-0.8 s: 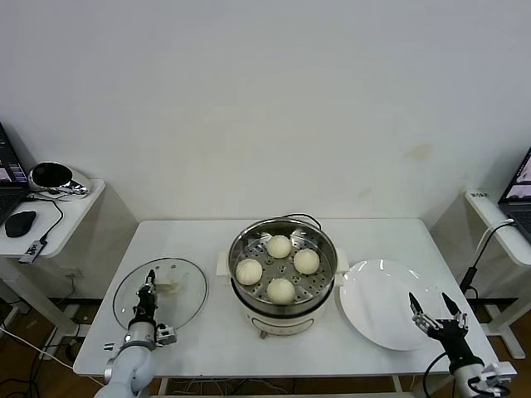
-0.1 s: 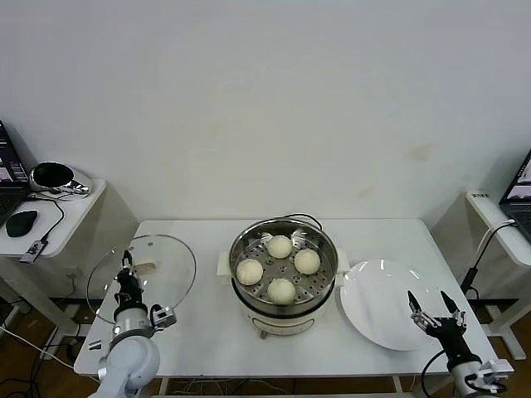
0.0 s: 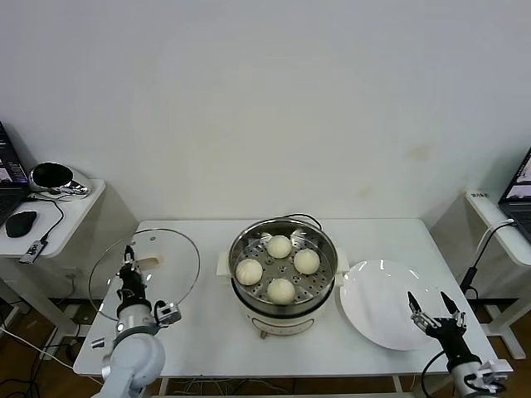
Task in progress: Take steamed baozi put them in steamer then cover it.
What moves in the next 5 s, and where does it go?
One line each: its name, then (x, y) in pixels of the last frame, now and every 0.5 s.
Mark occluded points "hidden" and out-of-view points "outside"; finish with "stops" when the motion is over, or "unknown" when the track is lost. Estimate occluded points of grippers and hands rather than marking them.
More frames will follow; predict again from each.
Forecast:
glass lid with cream handle: (144, 275) (190, 253) (262, 245) (278, 250) (285, 256) (283, 259) stops
robot's left gripper: (132, 252) (170, 229) (244, 216) (278, 223) (279, 226) (275, 231) (276, 232) (276, 233) (276, 235) stops

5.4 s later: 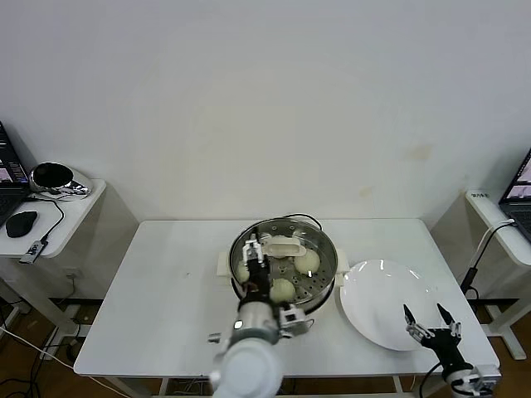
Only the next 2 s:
robot's left gripper: (264, 245) (210, 253) (182, 295) (178, 338) (179, 347)
robot's right gripper: (424, 307) (403, 316) (384, 324) (382, 329) (389, 330)

